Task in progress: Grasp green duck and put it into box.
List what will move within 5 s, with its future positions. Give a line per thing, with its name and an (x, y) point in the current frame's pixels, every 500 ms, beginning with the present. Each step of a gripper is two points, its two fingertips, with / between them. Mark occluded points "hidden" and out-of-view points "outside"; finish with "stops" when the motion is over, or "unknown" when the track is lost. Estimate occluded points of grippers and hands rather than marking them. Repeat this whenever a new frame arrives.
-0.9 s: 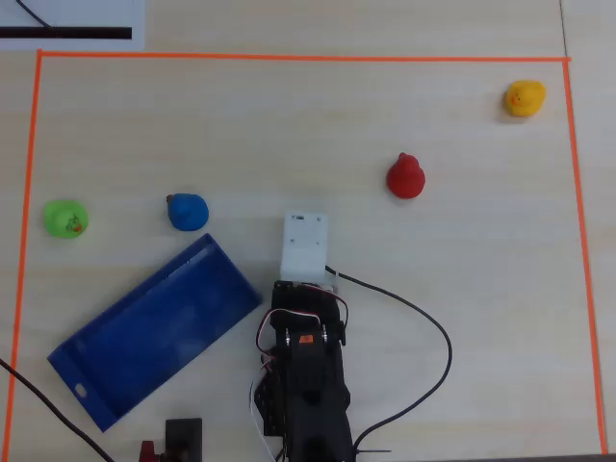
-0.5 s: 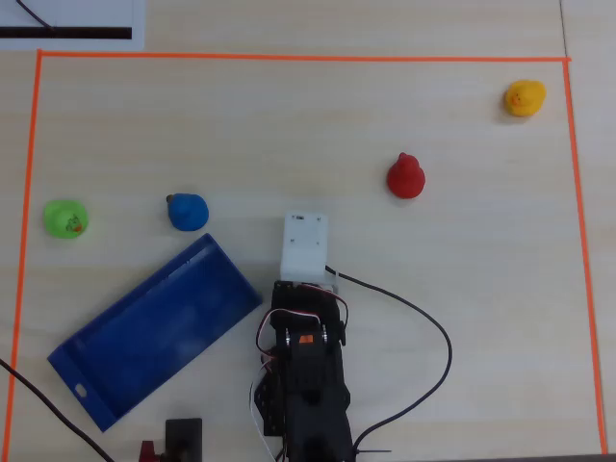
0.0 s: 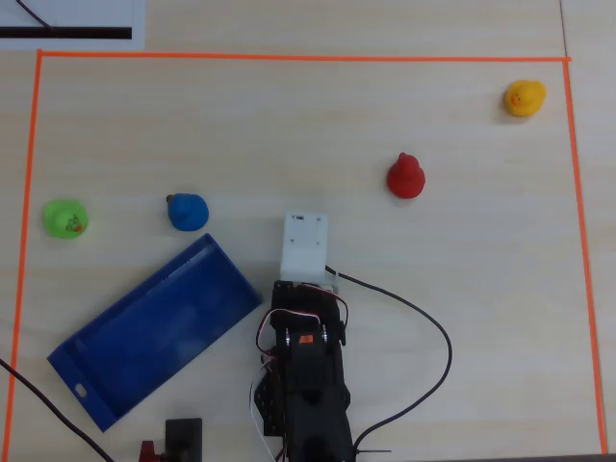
gripper: (300, 286)/(292, 285) (300, 286)/(292, 285) (298, 286)/(293, 285) (298, 284)/(297, 284) (288, 217)/(267, 212) (155, 205)/(110, 202) (96, 214)/(45, 216) (93, 213)/(46, 214) (91, 224)/(46, 223) (90, 223)/(55, 221) (89, 218)/(79, 218)

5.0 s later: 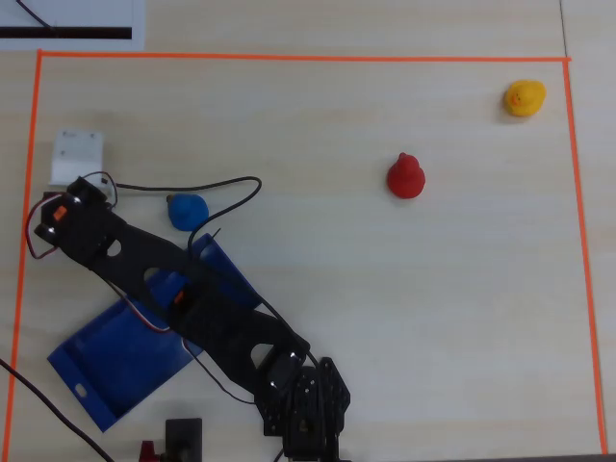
green rubber duck: hidden (141, 157) (243, 247) hidden hidden hidden (192, 308) stops
gripper: (89, 218)/(79, 218) (158, 170)/(146, 167) (255, 262)/(246, 257) (230, 284)/(221, 280) (191, 304)/(180, 304) (202, 297)/(156, 298) (272, 205)/(216, 197) (314, 203)/(260, 194) (307, 249)/(296, 245) (305, 284)/(301, 284) (304, 284)/(300, 283)

